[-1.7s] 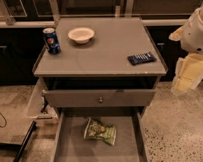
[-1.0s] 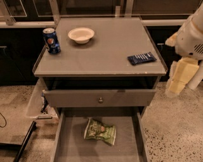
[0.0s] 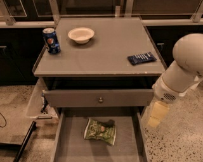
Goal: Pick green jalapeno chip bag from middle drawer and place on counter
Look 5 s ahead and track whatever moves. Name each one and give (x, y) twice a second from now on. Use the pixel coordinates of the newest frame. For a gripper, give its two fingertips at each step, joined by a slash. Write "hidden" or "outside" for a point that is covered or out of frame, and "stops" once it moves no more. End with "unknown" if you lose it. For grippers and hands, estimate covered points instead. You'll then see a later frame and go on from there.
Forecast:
robot gripper with yellow fingers: (153, 87)/(150, 128) (151, 87)/(150, 128) (145, 95)/(144, 134) (136, 105)/(135, 143) (129, 108)/(128, 146) (128, 111)/(127, 148) (125, 115)/(123, 150) (123, 119)/(119, 153) (121, 119)/(118, 153) (119, 119)/(114, 152) (117, 118)/(109, 150)

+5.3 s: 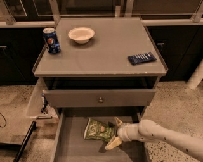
green jalapeno chip bag: (100, 131) (100, 131) (100, 131) (100, 131) (100, 131) (99, 130) (99, 130) (99, 130) (101, 130) (104, 130) (107, 128)
robot gripper with yellow fingers: (115, 118)/(107, 148) (114, 118)/(105, 148) (113, 118)/(104, 147) (112, 119)/(103, 146) (110, 121)/(102, 143) (108, 123)/(102, 140) (107, 124)/(101, 138) (106, 125)/(102, 136) (108, 125)/(104, 135) (111, 125)/(106, 134) (114, 122)/(110, 132)

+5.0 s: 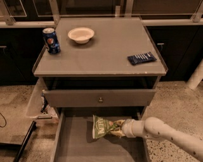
green jalapeno chip bag: (107, 128) (109, 123) (111, 117) (110, 118) (109, 122) (106, 121) (101, 111) (100, 87) (101, 65) (101, 63) (99, 55)
robot gripper with yellow fingers: (114, 122)/(110, 132) (117, 118)/(113, 127) (120, 112)/(116, 122) (119, 112)/(116, 122) (118, 115)/(116, 126) (115, 112)/(114, 125) (112, 101)/(112, 115) (112, 76)/(109, 90) (115, 57)/(111, 70) (114, 54)/(110, 68) (111, 47)/(107, 60)

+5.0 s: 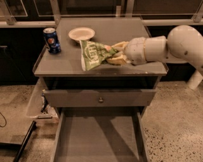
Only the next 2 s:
green jalapeno chip bag: (99, 55) (97, 46) (100, 44) (103, 46) (104, 47)
robot gripper with yellow fingers: (111, 47)/(107, 60) (109, 39)/(104, 51) (111, 37)/(105, 48) (115, 40)/(108, 50) (115, 40)/(109, 51)

